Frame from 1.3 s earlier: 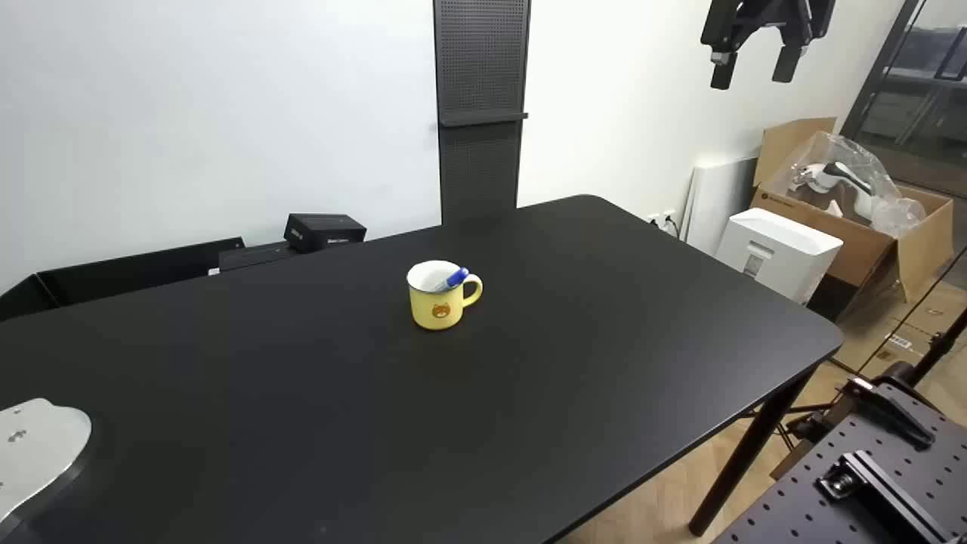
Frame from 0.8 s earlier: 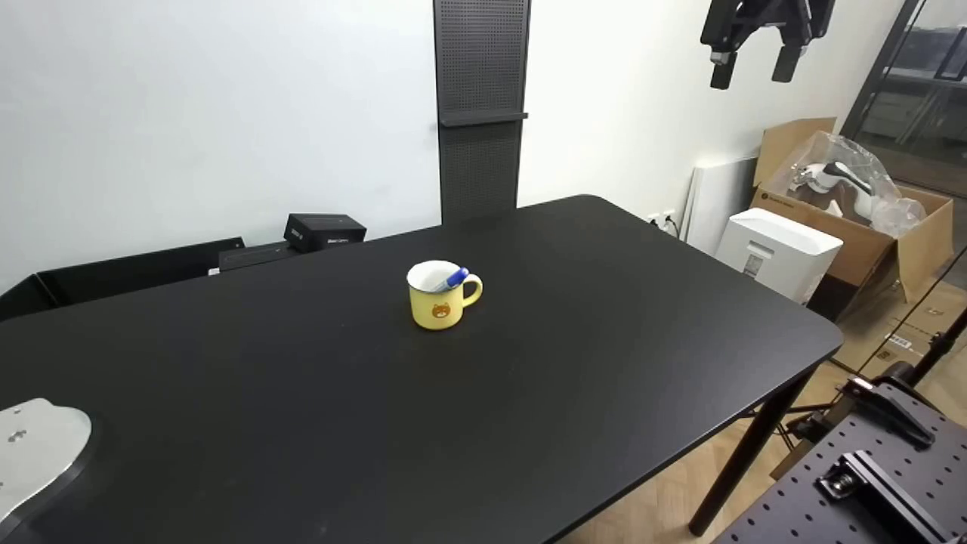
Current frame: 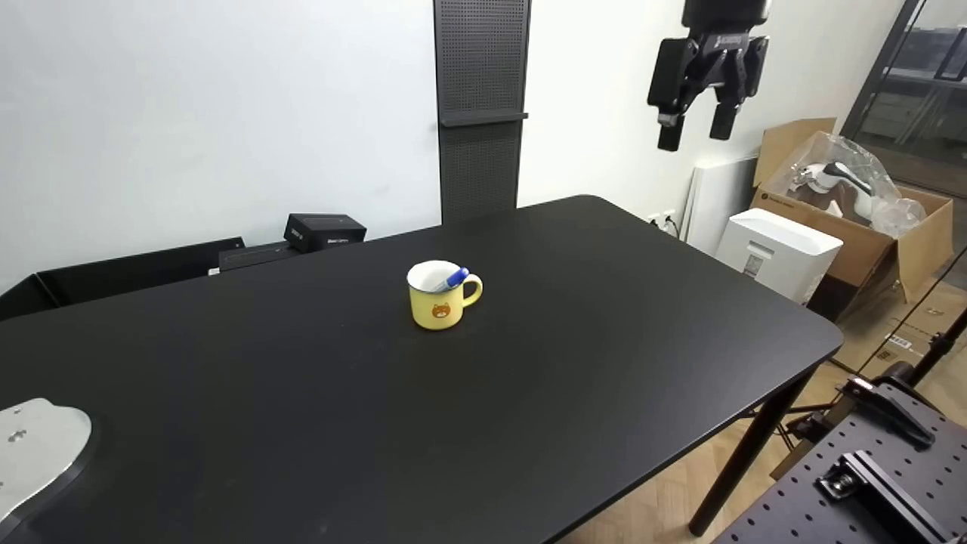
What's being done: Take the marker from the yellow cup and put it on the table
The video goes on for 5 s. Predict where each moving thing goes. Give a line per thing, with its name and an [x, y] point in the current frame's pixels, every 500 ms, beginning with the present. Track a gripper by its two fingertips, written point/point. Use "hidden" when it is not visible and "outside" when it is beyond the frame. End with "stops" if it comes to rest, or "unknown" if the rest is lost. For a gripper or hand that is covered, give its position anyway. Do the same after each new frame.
gripper: [715, 138]/[668, 149] [612, 194]/[566, 214] [611, 188]/[565, 208] [554, 233]/[507, 263] [524, 273]/[475, 306] [513, 279]/[464, 310] [488, 305]/[441, 334] [466, 289]/[420, 316] [465, 287]/[419, 314] [462, 280]/[417, 307] [470, 253]/[426, 275]

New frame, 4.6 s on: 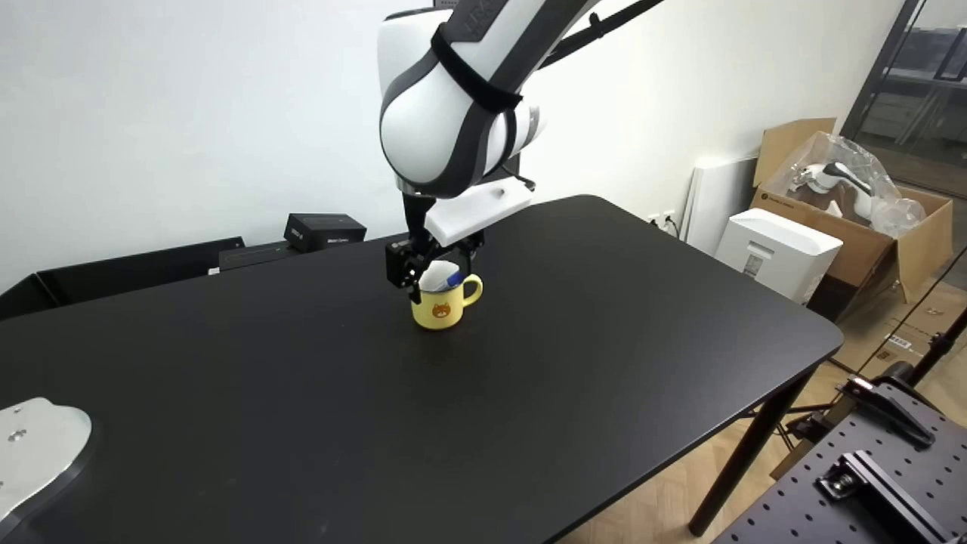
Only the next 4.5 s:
blue-capped marker: [444, 289] [444, 289] [444, 289] [444, 289] [443, 290] [440, 286] [423, 247] [403, 235] [393, 270] [388, 295]
gripper: [463, 274]/[417, 300] [471, 251]/[428, 273] [476, 254]/[434, 275] [477, 269]/[443, 287] [461, 278]/[448, 285] [457, 277]/[449, 281] [440, 240]/[431, 244] [424, 222]/[415, 228] [403, 261]/[394, 268] [421, 304]/[413, 311]

